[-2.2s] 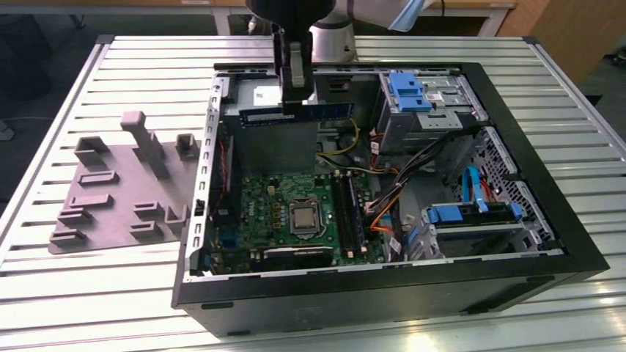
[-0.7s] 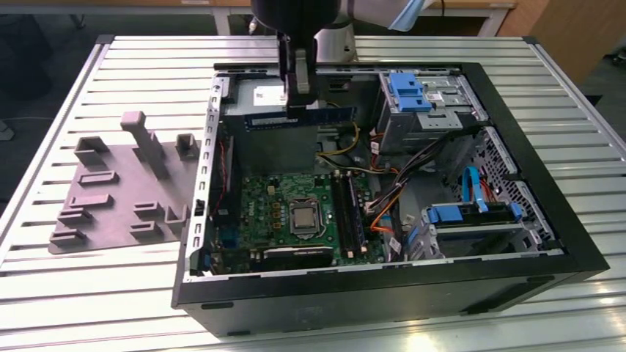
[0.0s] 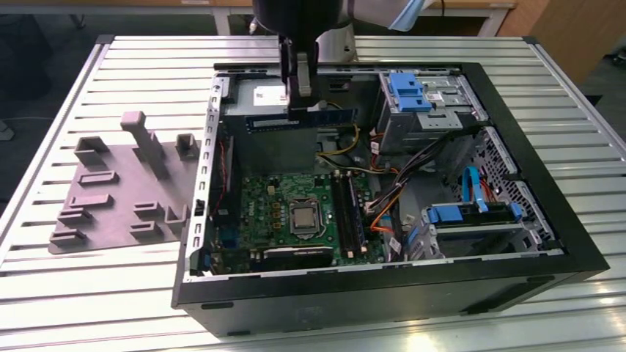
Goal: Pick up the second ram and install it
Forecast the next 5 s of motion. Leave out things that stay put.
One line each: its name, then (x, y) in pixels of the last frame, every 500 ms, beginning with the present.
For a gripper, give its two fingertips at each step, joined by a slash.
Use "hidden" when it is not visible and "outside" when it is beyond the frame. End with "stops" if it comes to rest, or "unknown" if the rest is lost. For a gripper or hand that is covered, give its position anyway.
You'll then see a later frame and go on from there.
blue RAM stick: (302, 121) (303, 122) (303, 124) (304, 125) (305, 127) (305, 128) (305, 130) (305, 131) (306, 133) stops
gripper: (297, 122)/(297, 123) (298, 123)/(298, 124) (299, 124)/(299, 125) (299, 126)/(300, 127) (300, 127)/(300, 128) (301, 128)/(301, 130) (301, 130)/(302, 131) (302, 131)/(302, 132) (303, 133)/(303, 134) stops

